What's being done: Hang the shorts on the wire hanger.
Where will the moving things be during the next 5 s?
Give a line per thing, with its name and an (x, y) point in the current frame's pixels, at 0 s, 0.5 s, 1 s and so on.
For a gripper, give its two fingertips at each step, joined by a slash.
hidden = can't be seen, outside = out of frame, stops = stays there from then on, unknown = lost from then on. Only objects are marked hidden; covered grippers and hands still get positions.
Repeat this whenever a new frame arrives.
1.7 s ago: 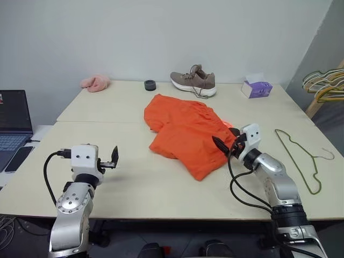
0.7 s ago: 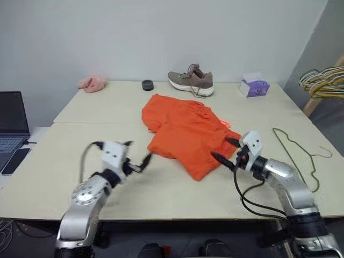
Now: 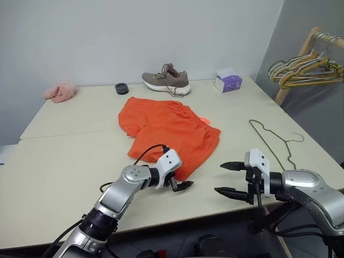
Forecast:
orange shorts: (167, 136) (158, 132) (149, 128) (151, 129) (157, 133) (164, 137) (157, 114) (144, 85) (151, 129) (157, 160) (158, 169)
green wire hanger: (278, 145) (273, 142) (267, 140) (269, 141) (273, 143) (277, 145) (270, 141) (261, 136) (267, 140) (281, 147) (285, 149)
left gripper: (181, 164)/(194, 182) (164, 157)/(172, 168) (147, 149)/(150, 153) (139, 148)/(140, 150) (135, 147)/(137, 150) (132, 147)/(134, 150) (127, 101)/(128, 104) (121, 69)/(121, 72) (126, 145)/(127, 148) (127, 197)/(128, 201) (127, 196)/(131, 210)
right gripper: (214, 189)/(220, 166) (210, 175)/(216, 153) (206, 161)/(213, 140) (197, 156)/(203, 138) (198, 158)/(205, 144) (200, 159)/(206, 149) (190, 126)/(193, 122) (179, 97)/(180, 94) (183, 150)/(184, 146) (195, 185)/(196, 182) (199, 191)/(197, 177)

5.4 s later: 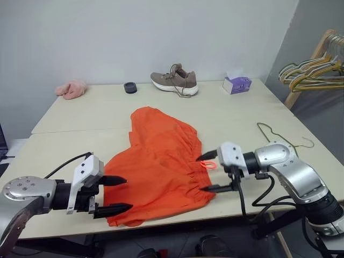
orange shorts: (158, 170) (155, 172) (147, 176) stops
green wire hanger: (286, 149) (284, 148) (272, 143) (262, 139) (244, 132) (226, 124) (201, 124) (179, 127) (174, 128) (171, 133) (172, 140)
left gripper: (127, 181)/(133, 206) (163, 139)/(171, 163) (184, 132)/(190, 157) (177, 132)/(182, 156) (151, 126)/(160, 146) (125, 121)/(137, 136) (128, 130)/(140, 143) (150, 148)/(157, 160) (154, 155)/(157, 160) (151, 156)/(152, 159) (148, 155)/(149, 157)
right gripper: (199, 189)/(196, 160) (237, 132)/(255, 123) (271, 139)/(291, 137) (267, 148)/(281, 146) (257, 142)/(266, 140) (247, 136)/(251, 134) (226, 124)/(227, 121) (204, 117)/(205, 114) (199, 119)/(199, 115) (200, 132)/(203, 117) (203, 151)/(208, 127)

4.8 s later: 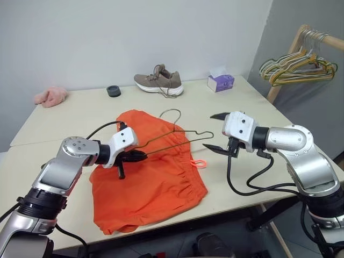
green wire hanger: (169, 138) (176, 143) (179, 147) (183, 150) (209, 151) (227, 151) (217, 153) (213, 153) (214, 151) (227, 156) (226, 157)
left gripper: (146, 155)/(148, 157) (150, 156)/(152, 158) (151, 159)/(153, 162) (149, 147)/(154, 162) (128, 150)/(138, 166) (126, 153)/(136, 168) (125, 144)/(137, 160) (119, 138)/(132, 152) (116, 133)/(129, 147) (119, 136)/(132, 150) (118, 135)/(131, 150)
right gripper: (202, 144)/(210, 117) (203, 161)/(206, 143) (205, 162)/(206, 157) (209, 170)/(210, 167) (229, 178)/(230, 175) (245, 180)/(246, 178) (238, 182)/(239, 179) (232, 181)/(233, 179) (231, 180)/(232, 177) (238, 185)/(240, 183) (236, 187)/(237, 185)

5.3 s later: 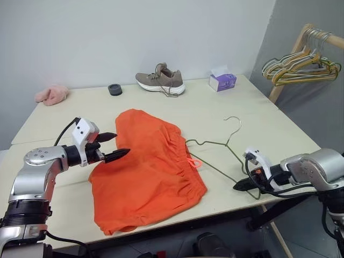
orange shorts: (146, 175) (147, 171) (149, 168) (148, 165) (146, 166) (144, 167) (139, 171) (137, 175) stops
green wire hanger: (223, 157) (211, 152) (201, 148) (189, 142) (180, 141) (170, 140) (165, 142) (163, 141) (161, 136) (155, 126) (157, 121)
left gripper: (118, 135)/(131, 150) (118, 135)/(131, 150) (117, 135)/(131, 150) (119, 133)/(132, 148) (121, 123)/(133, 142) (124, 112)/(133, 135) (136, 133)/(139, 146) (141, 149)/(142, 151) (140, 151)/(141, 153) (136, 148)/(137, 149) (138, 145)/(140, 147)
right gripper: (233, 188)/(234, 186) (219, 182)/(220, 180) (206, 175)/(207, 173) (196, 168)/(197, 165) (195, 162)/(196, 160) (195, 156)/(196, 154) (191, 154)/(192, 151) (191, 154)/(192, 149) (202, 162)/(204, 149) (200, 171)/(208, 152) (182, 165)/(190, 154)

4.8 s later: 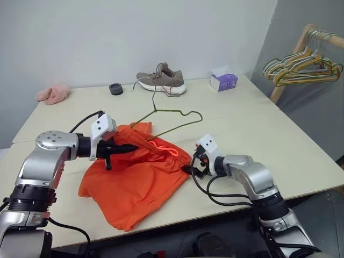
orange shorts: (134, 177) (138, 174) (155, 169) (158, 169) (159, 169) (161, 164) (168, 165) (167, 167) (170, 167) (176, 168) (190, 168)
green wire hanger: (156, 122) (157, 119) (160, 124) (154, 134) (153, 139) (161, 144) (165, 148) (167, 149) (174, 146) (183, 142) (204, 141)
left gripper: (138, 146)/(139, 148) (139, 144)/(140, 146) (137, 155)/(139, 157) (128, 159)/(130, 161) (125, 161)/(126, 163) (132, 158)/(133, 160) (140, 162)/(141, 164) (141, 163)/(143, 165) (140, 151)/(144, 159) (139, 137)/(146, 152) (131, 124)/(141, 141)
right gripper: (181, 168)/(192, 152) (185, 159)/(187, 156) (200, 145)/(202, 142) (201, 142)/(203, 140) (201, 147)/(203, 145) (194, 145)/(196, 142) (189, 156)/(192, 138) (200, 164)/(204, 142) (199, 161)/(201, 147) (201, 155)/(203, 153) (222, 161)/(223, 158)

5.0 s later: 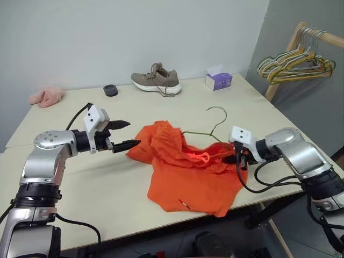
orange shorts: (190, 168) (219, 159) (257, 153) (292, 144) (321, 137) (326, 139) (328, 142) (328, 146) (328, 152) (328, 152) (333, 169)
green wire hanger: (204, 141) (255, 133) hidden hidden hidden hidden hidden hidden hidden hidden hidden
left gripper: (131, 124)/(141, 141) (184, 121)/(189, 143) (217, 112)/(225, 135) (243, 99)/(257, 123) (263, 90)/(282, 114) (268, 91)/(288, 117) (271, 93)/(291, 120) (273, 94)/(292, 121) (271, 94)/(291, 121) (262, 93)/(280, 119) (147, 102)/(176, 109)
right gripper: (222, 161)/(223, 158) (253, 159)/(255, 157) outside outside outside outside outside outside outside outside (222, 104)/(245, 90)

